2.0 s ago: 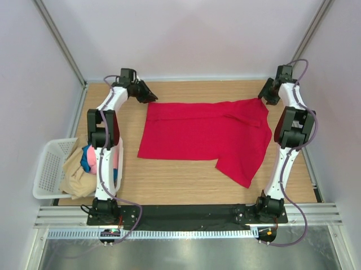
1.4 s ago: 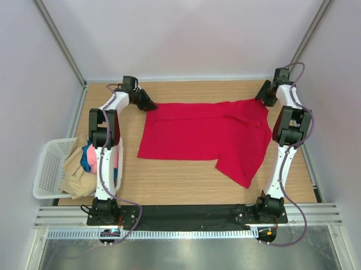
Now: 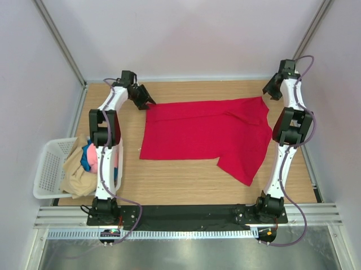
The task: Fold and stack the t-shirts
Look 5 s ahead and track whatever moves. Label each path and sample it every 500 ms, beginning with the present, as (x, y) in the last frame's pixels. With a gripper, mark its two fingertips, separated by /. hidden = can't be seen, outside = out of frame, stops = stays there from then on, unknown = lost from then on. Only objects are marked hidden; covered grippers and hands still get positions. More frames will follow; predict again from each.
robot's left gripper: (151, 108)/(155, 103) (148, 117)/(150, 115) (151, 119)/(153, 117) (147, 120)/(153, 116) (143, 121)/(148, 118) (144, 119)/(147, 118) stops
robot's right gripper: (265, 92)/(271, 97) (260, 107)/(267, 112) (256, 116)/(262, 120) (254, 121)/(260, 125) (254, 121)/(260, 125) (254, 121)/(259, 124) (254, 121)/(259, 124) (253, 121)/(258, 124) (253, 120)/(253, 120) (260, 105)/(260, 105) (258, 108)/(258, 108)

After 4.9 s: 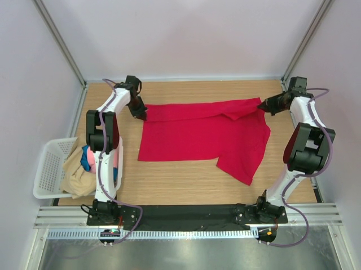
robot's left gripper: (146, 120)/(146, 120) (146, 120)/(146, 120) (146, 120)/(146, 120) (142, 122)/(149, 118) (151, 104)/(154, 102) (157, 108)/(160, 106) (157, 108)/(159, 106) (156, 106)/(159, 103) (152, 107)/(158, 101) (153, 112)/(158, 106) (157, 116)/(163, 111)
robot's right gripper: (259, 107)/(259, 107) (259, 116)/(259, 116) (258, 122)/(258, 122) (259, 122)/(263, 129) (262, 99)/(266, 104) (260, 97)/(264, 101) (262, 100)/(262, 100) (266, 97)/(266, 98) (270, 90)/(278, 95) (225, 111)/(225, 111) (226, 121)/(228, 122)

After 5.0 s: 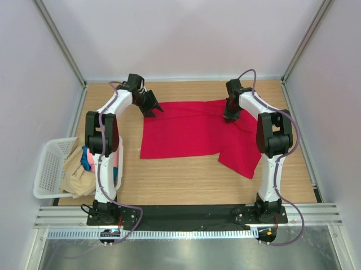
robot's left gripper: (157, 116)/(163, 111) (157, 116)/(163, 111) (157, 116)/(163, 112) (157, 116)/(163, 112) (157, 117)/(163, 112) (157, 117)/(163, 113) (157, 115)/(163, 110) (155, 111)/(160, 107) (153, 107)/(158, 102) (146, 105)/(153, 98) (146, 122)/(154, 116)
robot's right gripper: (226, 121)/(228, 122) (229, 122)/(231, 123) (231, 120)/(235, 121) (231, 116)/(234, 117) (231, 119)/(231, 119) (227, 126)/(227, 126) (235, 114)/(242, 118) (245, 100)/(248, 101) (255, 96)/(260, 97) (251, 96)/(261, 100) (250, 118)/(264, 124)

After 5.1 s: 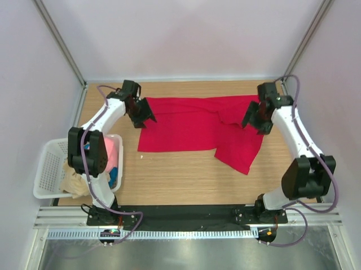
red t-shirt: (209, 127) (209, 127) (209, 127) (209, 127) (209, 127) (209, 127) (209, 127) (209, 127) (209, 126) (208, 123) (207, 117)
robot's left gripper: (148, 127)/(156, 122) (140, 149)/(150, 145) (137, 150)/(147, 145) (136, 148)/(146, 143) (136, 151)/(143, 147) (140, 149)/(141, 148) (141, 148)/(141, 148) (141, 148)/(141, 148) (140, 148)/(140, 148) (141, 133)/(141, 133) (141, 119)/(141, 119)
robot's right gripper: (244, 127)/(257, 133) (241, 167)/(252, 174) (243, 168)/(251, 175) (245, 160)/(253, 168) (247, 157)/(256, 164) (250, 155)/(259, 163) (250, 153)/(258, 159) (252, 156)/(253, 157) (256, 154)/(256, 154) (260, 136)/(260, 136) (260, 122)/(260, 122)

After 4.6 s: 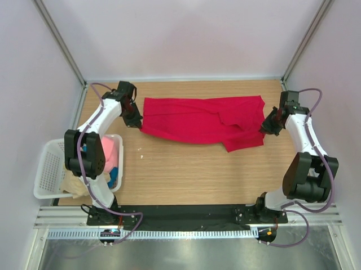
red t-shirt: (208, 121) (207, 116) (206, 115) stops
robot's left gripper: (141, 128)/(141, 128) (141, 121)/(141, 121) (141, 116)/(141, 116) (142, 116)/(142, 116) (142, 115)/(142, 115) (143, 113)/(143, 113) (136, 114)/(144, 110) (153, 116)/(157, 115) (159, 127)/(163, 126) (160, 123)/(163, 122) (157, 121)/(160, 120)
robot's right gripper: (261, 130)/(261, 130) (260, 116)/(260, 116) (256, 110)/(256, 110) (255, 106)/(255, 106) (254, 107)/(254, 107) (255, 107)/(255, 107) (258, 96)/(263, 101) (209, 108)/(214, 110) (213, 120)/(217, 120) (213, 121)/(216, 122) (211, 113)/(215, 114)

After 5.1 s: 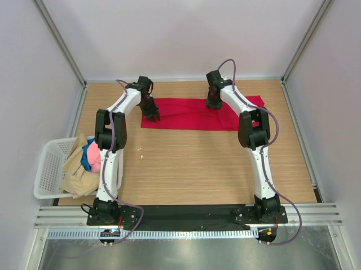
robot's left gripper: (157, 121)/(160, 120) (157, 121)/(160, 119) (158, 122)/(162, 120) (158, 122)/(162, 120) (158, 121)/(162, 119) (159, 120)/(162, 118) (159, 120)/(162, 119) (159, 120)/(162, 118) (160, 119)/(162, 118) (156, 112)/(160, 110) (153, 115)/(158, 112)
robot's right gripper: (210, 108)/(214, 108) (218, 104)/(226, 105) (236, 125)/(245, 129) (253, 120)/(258, 124) (252, 124)/(256, 128) (252, 124)/(256, 127) (252, 122)/(252, 122) (250, 104)/(250, 104) (246, 91)/(246, 91) (242, 84)/(245, 92) (253, 100)/(260, 106)

